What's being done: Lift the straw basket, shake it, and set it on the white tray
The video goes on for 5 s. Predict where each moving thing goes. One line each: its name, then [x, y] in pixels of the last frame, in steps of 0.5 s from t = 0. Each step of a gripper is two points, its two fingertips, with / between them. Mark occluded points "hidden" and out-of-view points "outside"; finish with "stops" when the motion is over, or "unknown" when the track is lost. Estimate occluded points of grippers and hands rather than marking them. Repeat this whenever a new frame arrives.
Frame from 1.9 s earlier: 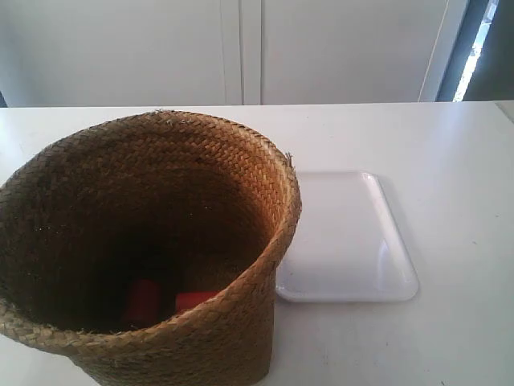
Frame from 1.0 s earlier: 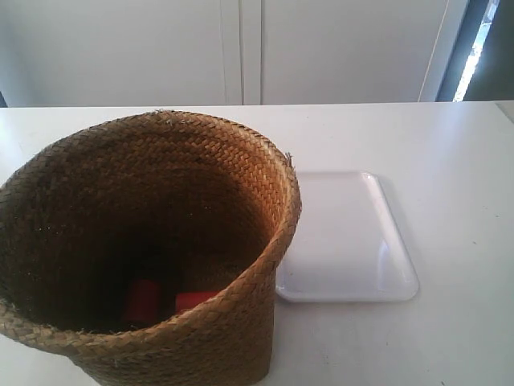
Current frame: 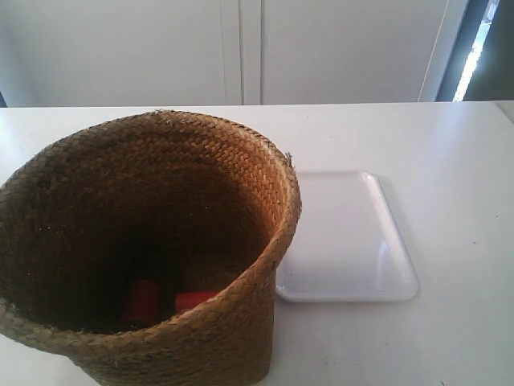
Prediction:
robot's left gripper: outside outside outside outside/[4, 119] outside/[27, 171] [8, 215]/[56, 210] [26, 217]/[73, 213] [26, 217]/[73, 214] [26, 217]/[73, 213] [26, 216]/[73, 213] [28, 211]/[75, 207]
robot's right gripper: outside outside outside outside outside outside outside outside outside outside [434, 75]/[434, 76]

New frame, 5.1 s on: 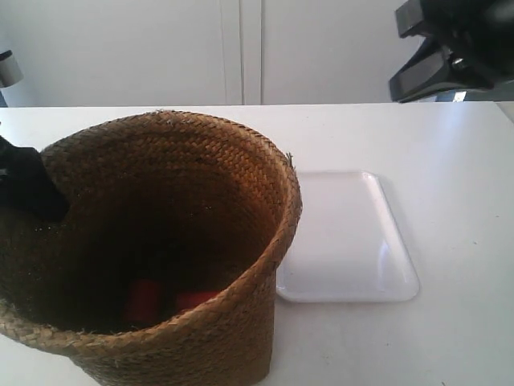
woven straw basket: [149, 249] [149, 249] [149, 249] [149, 249] [150, 235] [154, 199] [158, 163] [171, 164] [178, 171] [177, 160] [174, 145]
robot's left gripper: [28, 210]/[75, 207] [31, 209]/[78, 204] [32, 208]/[78, 204] [32, 206]/[79, 201] [32, 207]/[79, 202] [46, 206]/[88, 199] [49, 153]/[62, 151] [63, 103]/[76, 103] [81, 115]/[94, 115] [80, 112]/[93, 113] [70, 80]/[83, 79]
robot's right gripper: [395, 89]/[395, 89] [318, 122]/[360, 130] [274, 154]/[326, 159] [240, 187]/[296, 186] [224, 217]/[277, 211] [235, 223]/[277, 217] [251, 165]/[277, 160] [280, 159]/[306, 151] [292, 165]/[316, 155] [286, 174]/[310, 164] [297, 138]/[322, 129]

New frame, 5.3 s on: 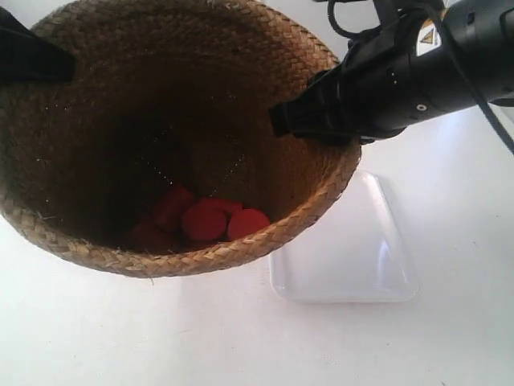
woven straw basket: [172, 135] [172, 132] [173, 129] [175, 121] [175, 132] [175, 161] [179, 150] [180, 158] [180, 167] stops
robot's left gripper: [56, 58]/[69, 57] [81, 88]/[94, 87] outside [58, 39]/[71, 39] [67, 59]/[80, 58] [76, 91]/[88, 92] [85, 90]/[97, 90] [84, 84]/[97, 84] [68, 52]/[81, 52] [77, 89]/[88, 89] [74, 88]/[87, 88]
robot's right gripper: [293, 129]/[318, 121] [291, 165]/[315, 156] outside [297, 102]/[322, 95] [297, 114]/[322, 107] [293, 166]/[316, 158] [294, 163]/[317, 155] [292, 152]/[314, 144] [301, 107]/[325, 100] [296, 145]/[319, 139] [294, 157]/[316, 150]

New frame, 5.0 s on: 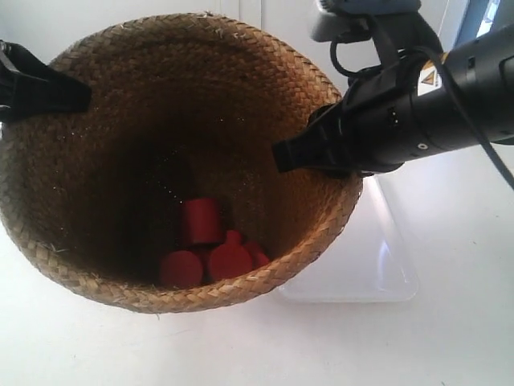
woven straw basket: [178, 163] [178, 175] [188, 179] [190, 180] [188, 180] [187, 180] [238, 152] [304, 117] [320, 137] [339, 144] [354, 149]
robot's left gripper: [74, 88]/[87, 88] [91, 112]/[103, 112] [52, 7]/[64, 5] [74, 72]/[86, 70] [63, 62]/[75, 63] [82, 128]/[94, 129] [110, 82]/[121, 79] [207, 46]/[218, 42] [225, 79]/[236, 75] [253, 78]/[263, 74] [256, 91]/[266, 87]
robot's right gripper: [294, 157]/[316, 150] [288, 180]/[309, 173] [322, 53]/[348, 48] [310, 137]/[333, 130] [306, 145]/[329, 139] [313, 192]/[335, 186] [328, 139]/[350, 134] [392, 81]/[414, 76] [411, 110]/[433, 103] [454, 117]/[477, 112] [453, 133]/[475, 128]

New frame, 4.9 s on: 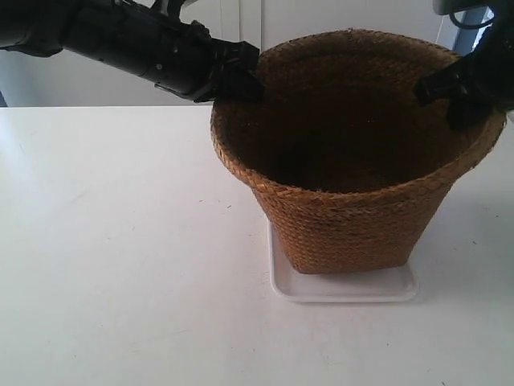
woven straw basket: [354, 148] [353, 155] [352, 160] [352, 162] [354, 163] [355, 161] [351, 160] stops
robot's left gripper: [257, 91]/[267, 87] [256, 101]/[266, 97] [256, 100]/[266, 97] [256, 103]/[266, 100] [256, 103]/[267, 100] [243, 105]/[276, 98] [235, 111]/[280, 106] [236, 43]/[284, 39] [197, 42]/[200, 42] [127, 50]/[130, 51] [61, 183]/[64, 183]
robot's right gripper: [455, 126]/[477, 121] [452, 139]/[474, 134] [451, 139]/[473, 135] [452, 146]/[475, 143] [454, 146]/[477, 144] [441, 149]/[499, 141] [420, 104]/[502, 96] [465, 22]/outside outside outside outside

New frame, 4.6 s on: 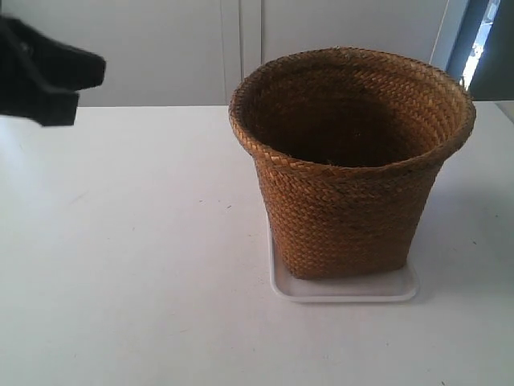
robot's left gripper: [100, 59]/[103, 60] [57, 196]/[61, 197] [55, 197]/[58, 198] [51, 194]/[54, 195] outside outside outside outside outside stops

